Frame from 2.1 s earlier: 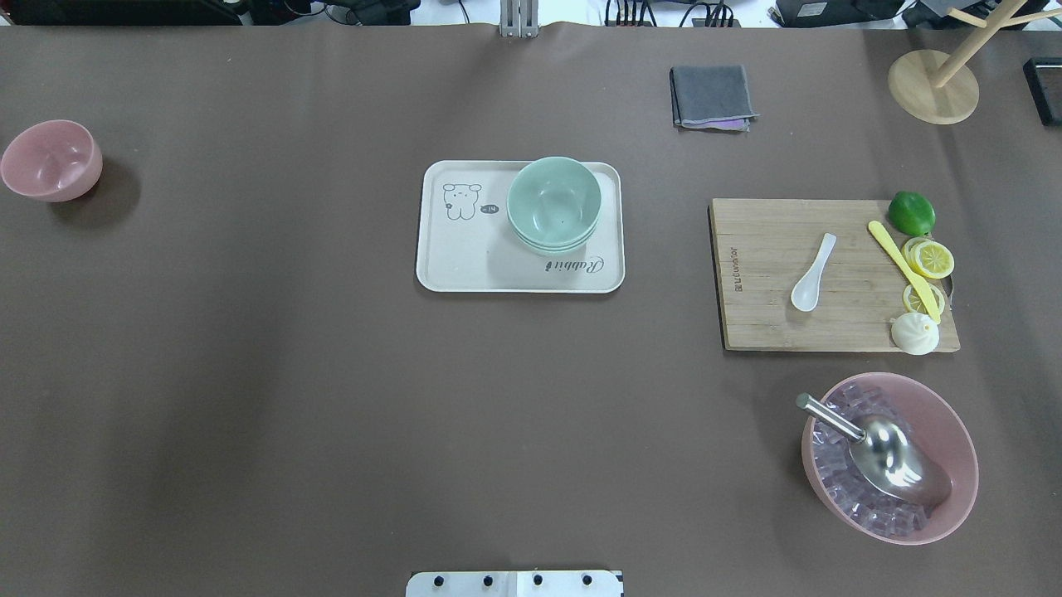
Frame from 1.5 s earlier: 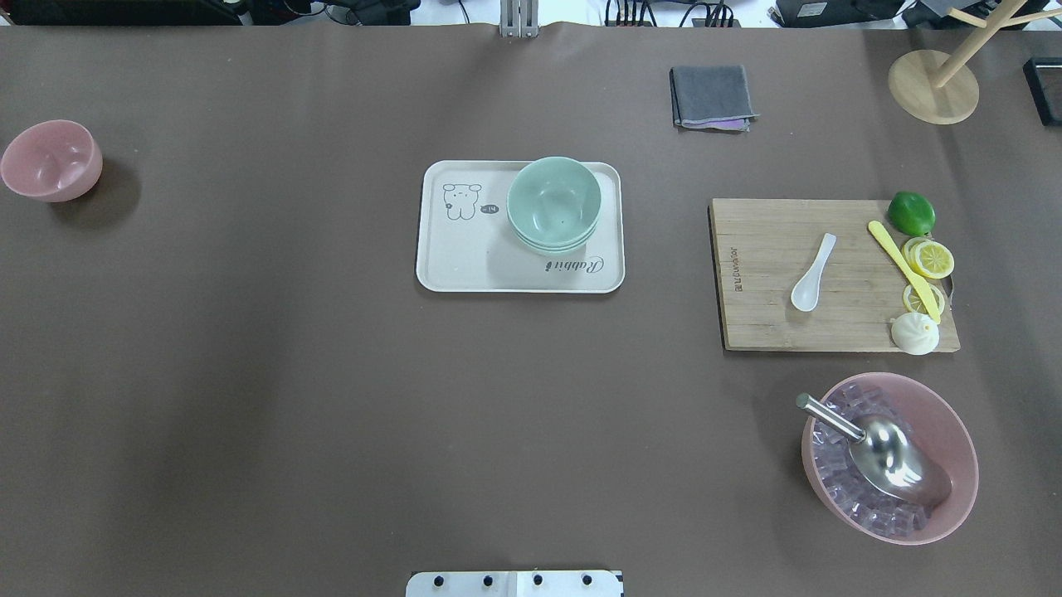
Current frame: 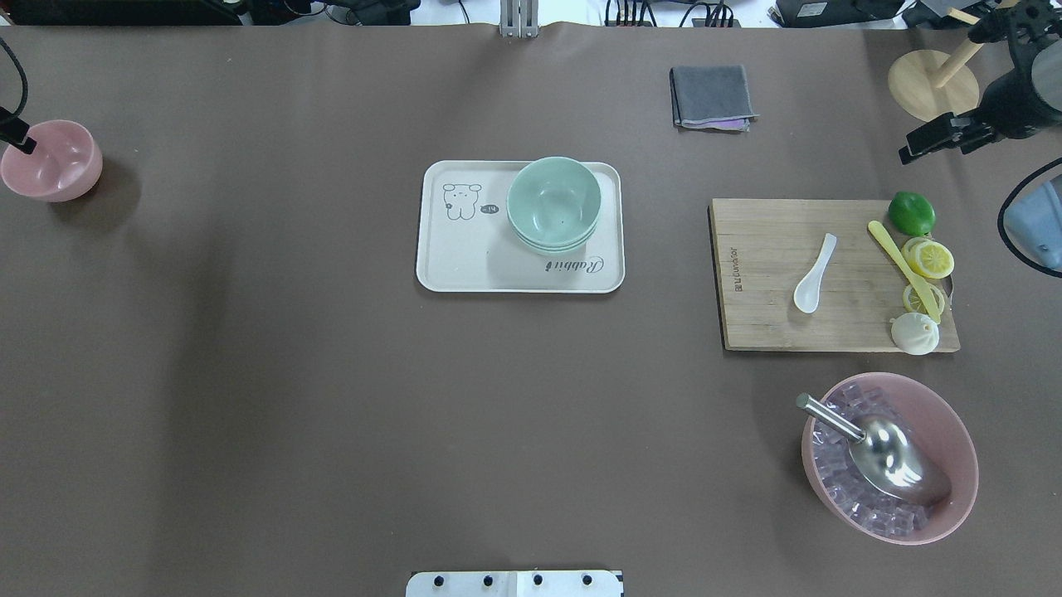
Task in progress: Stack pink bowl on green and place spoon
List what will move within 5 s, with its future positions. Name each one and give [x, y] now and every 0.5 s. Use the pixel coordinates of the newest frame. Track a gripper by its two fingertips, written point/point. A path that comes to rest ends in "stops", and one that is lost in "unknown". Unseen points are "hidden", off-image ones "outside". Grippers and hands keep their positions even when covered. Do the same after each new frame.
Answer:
small pink bowl: [51, 161] [49, 166] [47, 171] [48, 173] [118, 138] [247, 119] [405, 138] [505, 157] [545, 172] [551, 181] [552, 191]
robot's left gripper: outside/[23, 151] outside/[16, 168] outside/[9, 174] outside/[5, 172] [37, 125]/[40, 125] [161, 112]/[164, 111] [364, 162]/[367, 161] [466, 177]/[468, 176] [497, 196]/[500, 195] [502, 204]/[505, 203] [504, 212]/[507, 211]

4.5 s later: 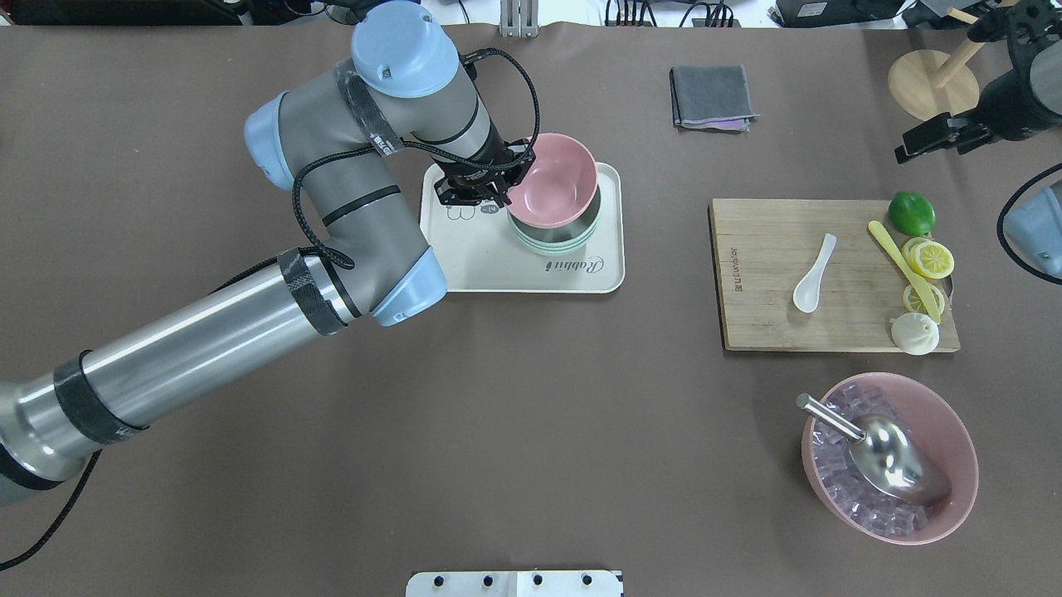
robot's left gripper: [502, 204]/[505, 203] [504, 212]/[507, 211] [503, 214]/[506, 213] [504, 214]/[506, 213] [478, 211]/[518, 196] [321, 169]/[385, 154] [40, 106]/[111, 110] outside outside stops
robot's right gripper: [902, 158]/[959, 149] [902, 159]/[960, 150] [903, 159]/[960, 150] [902, 160]/[959, 151] [901, 161]/[958, 152] [908, 170]/[965, 163] [893, 187]/[952, 189] [833, 224]/[892, 237] [806, 251]/[858, 267] [808, 264]/[838, 273] [813, 268]/[831, 273]

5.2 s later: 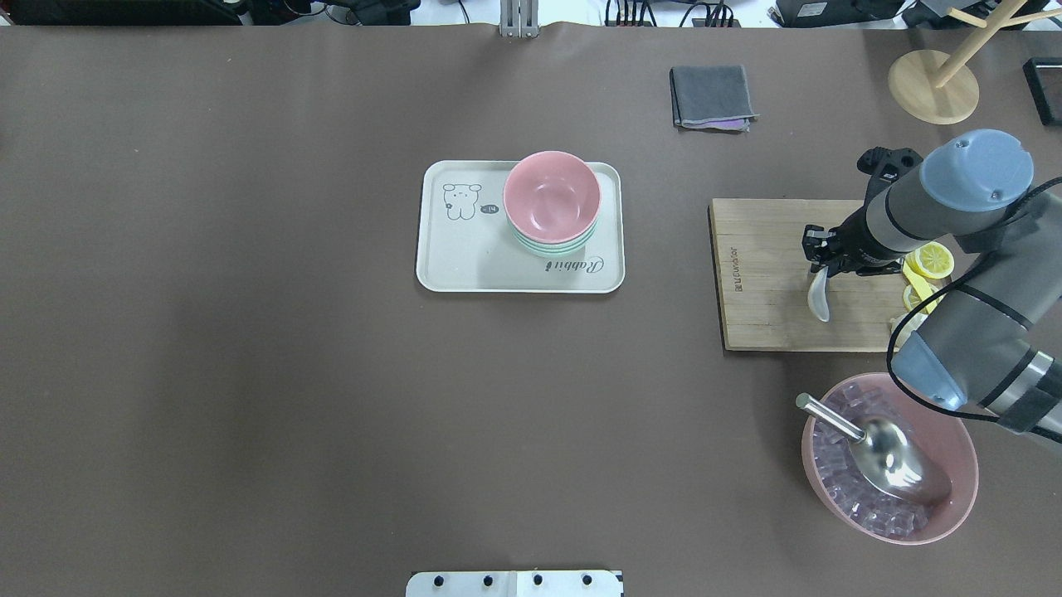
white ceramic spoon: [820, 287] [792, 266] [709, 225] [615, 191] [560, 181] stops
robot's right gripper: [814, 267]/[827, 271] [795, 247]/[800, 248] [712, 203]/[716, 204] [618, 170]/[623, 172] [566, 161]/[571, 163] [558, 173]/[562, 174] [555, 172]/[565, 176] [545, 158]/[587, 174] [611, 125]/[672, 142] [740, 84]/[806, 96] [911, 60]/[980, 64]

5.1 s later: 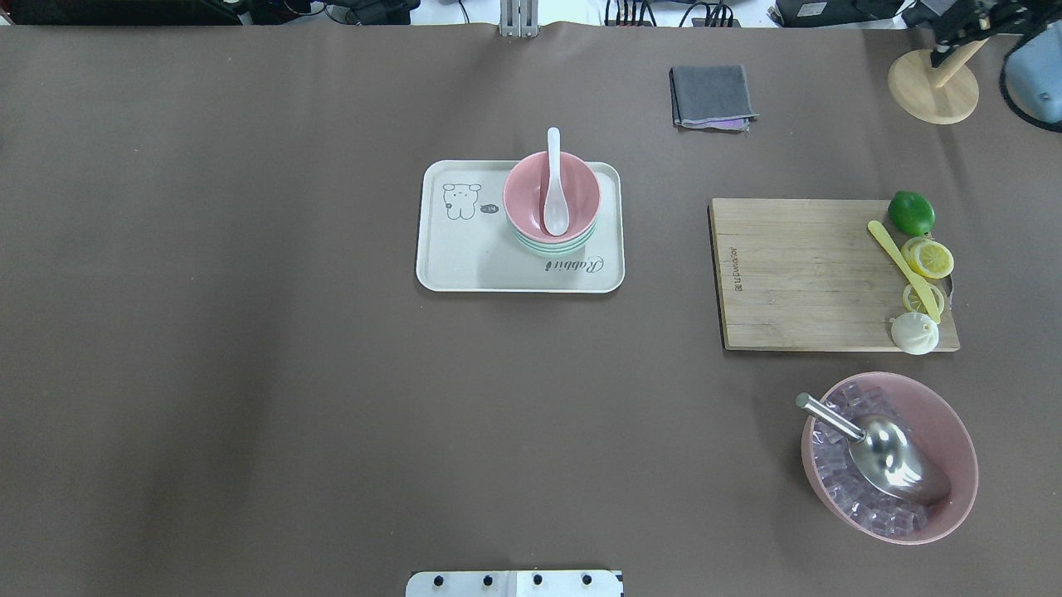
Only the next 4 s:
robot's right gripper: [938, 64]/[1007, 67] outside outside outside stops

